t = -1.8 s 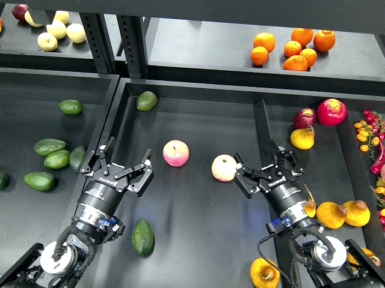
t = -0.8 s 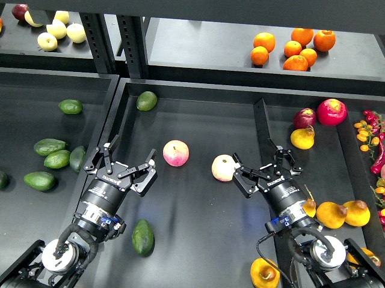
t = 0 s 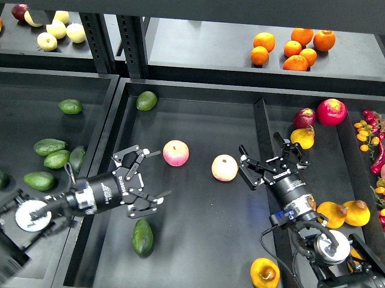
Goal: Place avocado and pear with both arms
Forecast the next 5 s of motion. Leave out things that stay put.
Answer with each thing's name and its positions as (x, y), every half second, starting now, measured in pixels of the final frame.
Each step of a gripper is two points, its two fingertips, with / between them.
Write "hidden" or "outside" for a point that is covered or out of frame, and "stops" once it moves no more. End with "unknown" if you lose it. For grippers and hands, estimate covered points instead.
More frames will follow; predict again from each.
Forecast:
green avocado: (143, 237) (143, 237) (143, 237) (143, 237) (143, 237) (143, 237) (143, 237) (143, 237) (143, 240) (143, 220) (119, 181)
robot's left gripper: (160, 161)/(167, 198) (144, 161)/(128, 192) (156, 184)/(127, 200) (150, 199)/(118, 206) (149, 212)/(116, 215) (152, 221)/(120, 223) (154, 227)/(122, 230) (151, 234)/(123, 237) (143, 237)/(130, 238) (147, 228)/(144, 228) (118, 173)/(114, 174)
robot's right gripper: (276, 139)/(245, 150) (277, 129)/(245, 139) (279, 121)/(247, 131) (281, 119)/(249, 129) (284, 117)/(251, 127) stops

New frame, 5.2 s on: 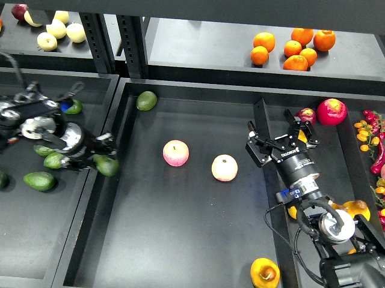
green avocado: (105, 163) (58, 169) (45, 184) (57, 195) (59, 198) (59, 200) (57, 202) stops
robot's left gripper: (99, 161)/(95, 163) (42, 166)/(38, 170) (40, 189)/(35, 193) (55, 195)/(50, 199) (56, 198)/(51, 203) (58, 198)/(48, 206) (57, 195)/(40, 207) (61, 191)/(40, 206) (68, 166)/(42, 186) (93, 112)/(86, 142) (136, 91)/(148, 122)
robot's right gripper: (285, 118)/(253, 127) (285, 118)/(252, 128) (284, 119)/(252, 128) (284, 119)/(252, 128) (283, 117)/(251, 127) (283, 117)/(251, 127) (283, 117)/(250, 126) (282, 118)/(250, 128) (283, 118)/(250, 128) (281, 121)/(248, 131) (290, 123)/(259, 138)

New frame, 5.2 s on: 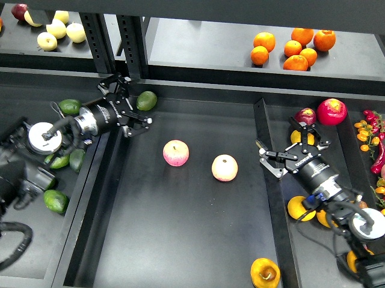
yellow pear: (265, 274) (265, 274) (265, 274) (265, 274) (265, 274) (265, 274) (265, 274) (265, 274) (262, 273) (256, 251) (262, 214)
robot's left gripper: (151, 88)/(168, 118) (146, 102)/(169, 128) (139, 122)/(163, 147) (143, 129)/(166, 154) (145, 132)/(168, 157) (148, 134)/(170, 160) (148, 135)/(170, 160) (148, 136)/(170, 161) (148, 139)/(170, 164) stops
robot's right gripper: (292, 122)/(264, 145) (280, 140)/(277, 176) (285, 156)/(295, 189) (289, 193)/(308, 221) (261, 219)/(284, 244) (255, 238)/(281, 260) (261, 250)/(285, 269) (256, 253)/(278, 271) (261, 262)/(266, 267) (259, 264)/(260, 265) (266, 201)/(267, 203)

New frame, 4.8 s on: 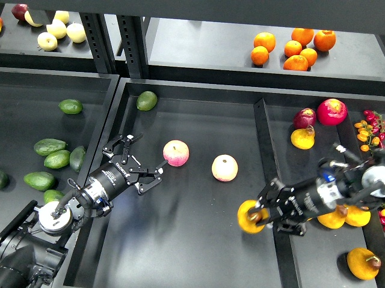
yellow pear: (252, 217) (276, 210) (316, 246) (317, 256) stops
robot's left gripper: (148, 140)/(169, 166) (150, 143)/(171, 169) (150, 144)/(171, 170) (150, 145)/(171, 171) (151, 148)/(171, 174) (151, 150)/(171, 176) (152, 152)/(172, 178) (151, 153)/(171, 179) (139, 144)/(162, 168) (134, 136)/(158, 158) (137, 115)/(162, 137)
robot's right gripper: (254, 221)/(255, 223) (305, 210)/(306, 213) (329, 241)/(330, 243) (319, 247)/(323, 256) (320, 236)/(332, 264) (345, 221)/(359, 255) (348, 181)/(356, 216) (295, 140)/(293, 175) (236, 106)/(219, 140) (235, 96)/(208, 120) (249, 99)/(221, 120)

